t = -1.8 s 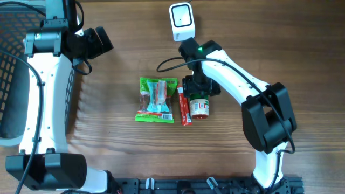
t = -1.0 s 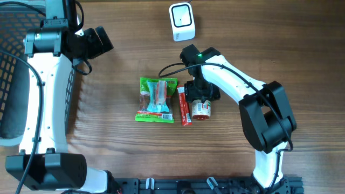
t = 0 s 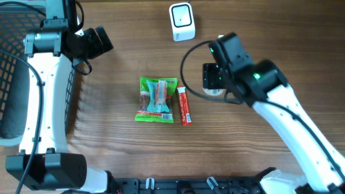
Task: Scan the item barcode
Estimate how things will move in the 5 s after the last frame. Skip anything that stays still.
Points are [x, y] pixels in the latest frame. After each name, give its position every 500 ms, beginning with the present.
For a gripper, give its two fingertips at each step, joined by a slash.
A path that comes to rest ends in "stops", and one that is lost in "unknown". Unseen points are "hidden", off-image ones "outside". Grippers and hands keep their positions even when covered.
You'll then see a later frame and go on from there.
small jar with green lid: [214, 85] hidden hidden hidden [216, 99] [216, 99] [216, 99] [215, 99] [215, 98] [216, 89] [216, 81]
robot's right gripper: [206, 73]/[227, 72] [206, 85]/[224, 84] [208, 93]/[226, 91] [206, 87]/[234, 83] [204, 81]/[233, 78] [202, 96]/[228, 93] [202, 103]/[227, 100] [204, 102]/[224, 100] [204, 102]/[224, 100] [206, 103]/[222, 101] [207, 85]/[225, 83]

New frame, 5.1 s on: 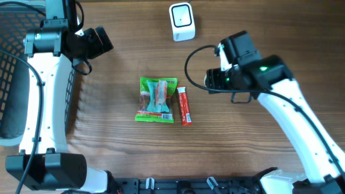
small jar with green lid: [216, 80] hidden hidden hidden hidden hidden [258, 48] [268, 72] [271, 80] [273, 85] [273, 85]
robot's right gripper: [208, 81]/[226, 79] [201, 38]/[222, 36] [177, 11]/[194, 8] outside outside [198, 6]/[218, 3] [250, 52]/[269, 52] [263, 81]/[279, 86] [259, 82]/[284, 89] [252, 53]/[273, 63] [194, 67]/[209, 70]

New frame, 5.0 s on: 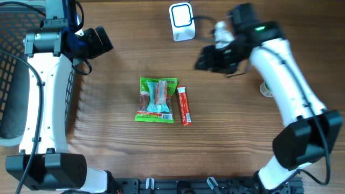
small pink and white packet: [161, 92] [161, 92] [161, 92] [161, 92] [168, 93] [185, 94] [197, 95] [197, 95] hidden hidden hidden
robot's right gripper: [194, 67]/[209, 70] [152, 85]/[170, 82] [156, 89]/[172, 89] [158, 89]/[168, 89] [163, 92]/[170, 92] [193, 81]/[201, 81] [191, 88]/[203, 89] [193, 88]/[205, 87] [191, 92]/[198, 90] [189, 97]/[192, 96] [201, 96]/[204, 95]

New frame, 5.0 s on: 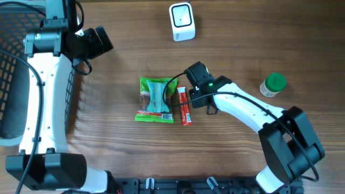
small pink and white packet: hidden hidden hidden hidden hidden [205, 94] [204, 93] [204, 92] [203, 92] [203, 94] [203, 103]
robot's right gripper: [201, 96]/[204, 95] [201, 91]/[203, 91] [197, 92]/[199, 92] [193, 101]/[195, 100] [187, 104]/[194, 102] [195, 91]/[203, 88] [201, 92]/[207, 89] [203, 86]/[210, 83] [206, 90]/[215, 88] [202, 87]/[214, 84] [202, 103]/[208, 102]

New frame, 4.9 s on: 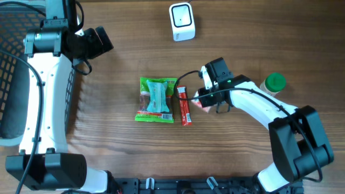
small pink and white packet: [203, 102] [203, 107] [203, 107] [202, 107] [214, 94] [226, 99] hidden hidden hidden hidden [225, 99]
robot's right gripper: [200, 100]/[209, 98] [205, 95]/[210, 94] [204, 105]/[214, 103] [206, 107]/[207, 107] [220, 96]/[220, 96] [229, 102]/[229, 102] [225, 101]/[227, 101] [215, 101]/[222, 100] [200, 89]/[216, 86] [168, 94]/[189, 92] [180, 105]/[180, 105]

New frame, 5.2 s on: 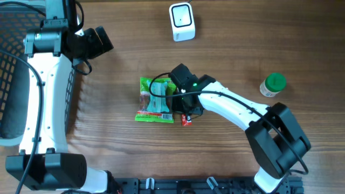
red stick sachet: [184, 106] [184, 106] [184, 106] [184, 106] [184, 106] [184, 106] [184, 106] [183, 106] hidden hidden [195, 83]
robot's right gripper: [179, 111]/[179, 111] [181, 116]/[181, 116] [182, 115]/[182, 116] [182, 116]/[182, 116] [184, 117]/[185, 117] [195, 108]/[195, 108] [196, 102]/[196, 102] [174, 122]/[175, 122] [179, 124]/[179, 124] [194, 105]/[194, 105] [198, 92]/[198, 92]

